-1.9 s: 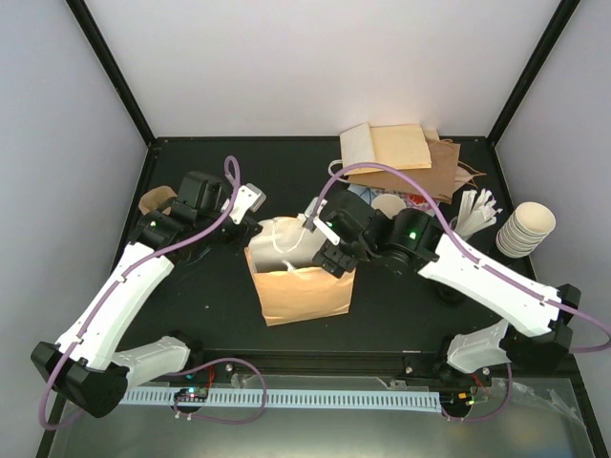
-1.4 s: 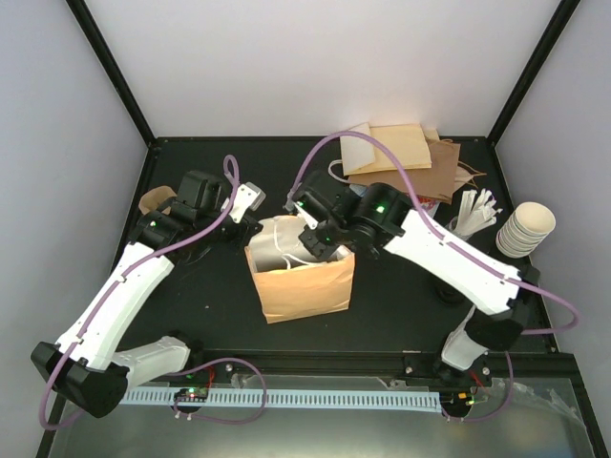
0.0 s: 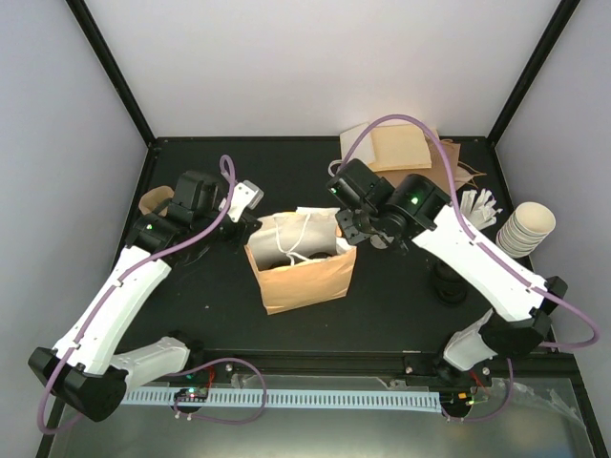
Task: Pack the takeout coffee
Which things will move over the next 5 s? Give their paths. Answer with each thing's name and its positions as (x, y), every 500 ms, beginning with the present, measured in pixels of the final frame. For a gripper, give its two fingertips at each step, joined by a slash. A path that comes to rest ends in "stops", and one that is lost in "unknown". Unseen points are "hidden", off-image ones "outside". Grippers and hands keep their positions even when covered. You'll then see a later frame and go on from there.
open kraft paper bag: (302, 259) (302, 259) (304, 258) (305, 255) (307, 250) (311, 239) (313, 233) (314, 232) (312, 230) (308, 225) (308, 226)
robot's left gripper: (260, 225)/(260, 225) (260, 224)/(260, 224) (260, 224)/(260, 224) (260, 223)/(260, 224) (263, 218)/(263, 218) (267, 208)/(267, 208) (269, 203)/(269, 203) (269, 200)/(269, 200) (269, 199)/(275, 201) (265, 191)/(275, 197) (262, 191)/(273, 197)
robot's right gripper: (348, 222)/(362, 216) (329, 241)/(360, 223) (346, 234)/(347, 234) (346, 233)/(361, 225) (339, 211)/(365, 198) (373, 202)/(413, 184) (394, 219)/(438, 205) (435, 204)/(463, 206) (473, 207)/(492, 215) (474, 204)/(489, 212) (471, 211)/(479, 216)

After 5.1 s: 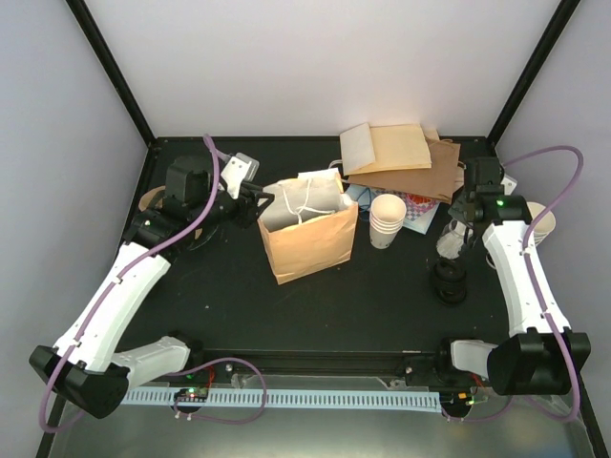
white wrapped straw: (470, 219) (468, 215) (470, 206) (453, 187) (356, 184) (334, 202) (327, 205) (317, 213) (300, 227) hidden hidden
robot's left gripper: (262, 191)/(272, 197) (261, 191)/(272, 197) (261, 192)/(272, 199) (263, 195)/(274, 202) (264, 196)/(276, 204) (264, 197)/(277, 205) (272, 190)/(285, 199) (278, 181)/(295, 191) (282, 178)/(298, 187) stops
robot's right gripper: (474, 213)/(476, 214) (485, 197)/(485, 197) (501, 189)/(501, 189) (496, 174)/(496, 174) (393, 162)/(393, 162) (365, 174)/(365, 174) (354, 179)/(354, 179) (338, 190)/(338, 190) (302, 203)/(324, 190) (395, 178)/(420, 177) (455, 202)/(471, 206)

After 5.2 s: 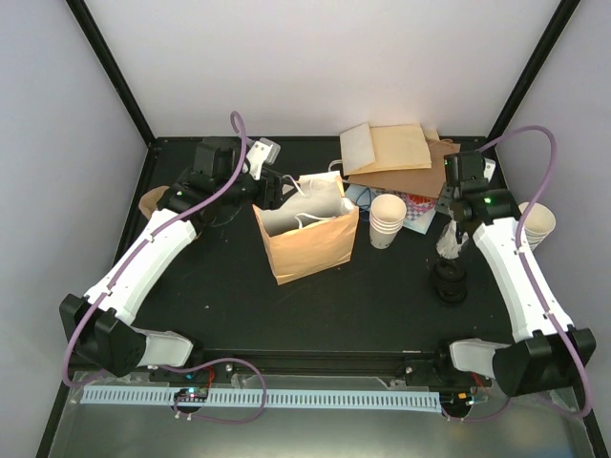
white wrapped straw: (461, 219) (461, 219) (461, 219) (460, 217) (456, 186) (397, 169) hidden hidden hidden hidden hidden
robot's left gripper: (281, 178)/(298, 187) (281, 178)/(298, 187) (281, 178)/(298, 188) (281, 178)/(298, 188) (281, 180)/(297, 189) (281, 180)/(297, 189) (280, 180)/(297, 189) (279, 180)/(296, 189) (278, 178)/(296, 187) (270, 180)/(288, 190) (218, 228)/(252, 237)
robot's right gripper: (457, 198)/(469, 202) (456, 193)/(468, 198) (460, 194)/(463, 195) (466, 191)/(466, 191) (475, 150)/(475, 150) (418, 127)/(418, 127) (345, 125)/(345, 125) (308, 164)/(308, 164) (313, 184)/(327, 184) (352, 196)/(383, 188) (376, 235)/(414, 226)

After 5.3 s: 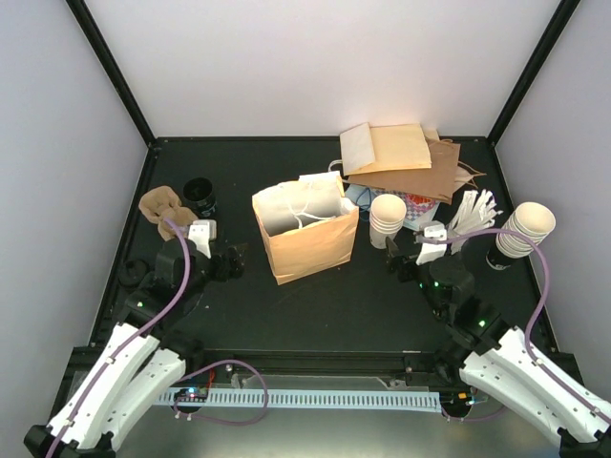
clear cup of wrapped straws: (467, 223) (467, 223) (467, 223) (467, 223) (467, 223) (468, 222) (475, 220) (483, 219) stops
robot's left gripper: (214, 246)/(247, 246) (201, 245)/(233, 235) (199, 240)/(229, 229) (199, 238)/(228, 226) (198, 237)/(227, 225) (201, 235)/(229, 224) (204, 231)/(231, 222) (205, 233)/(232, 224) (205, 234)/(231, 225) (195, 221)/(225, 216) (183, 220)/(217, 214)
robot's right gripper: (387, 238)/(423, 232) (421, 237)/(421, 237) (415, 234)/(415, 234) (404, 227)/(404, 227) (411, 230)/(411, 230) (434, 230)/(434, 230) (440, 240)/(440, 240) (449, 242)/(449, 242) (448, 239)/(448, 239) (407, 227)/(435, 224) (411, 210)/(440, 207)

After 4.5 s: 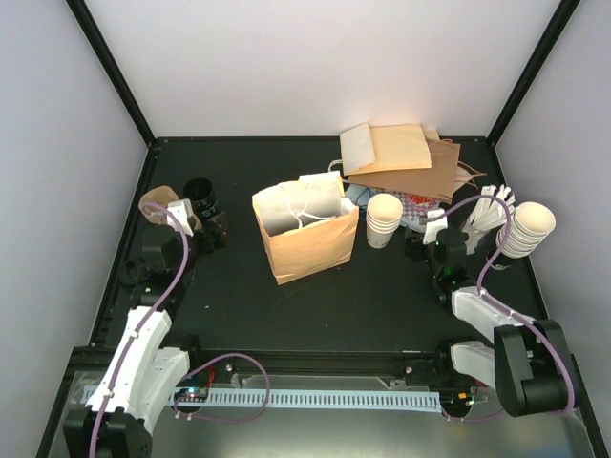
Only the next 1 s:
robot's right gripper: (407, 228)/(434, 224) (412, 210)/(441, 206) (415, 210)/(451, 208)

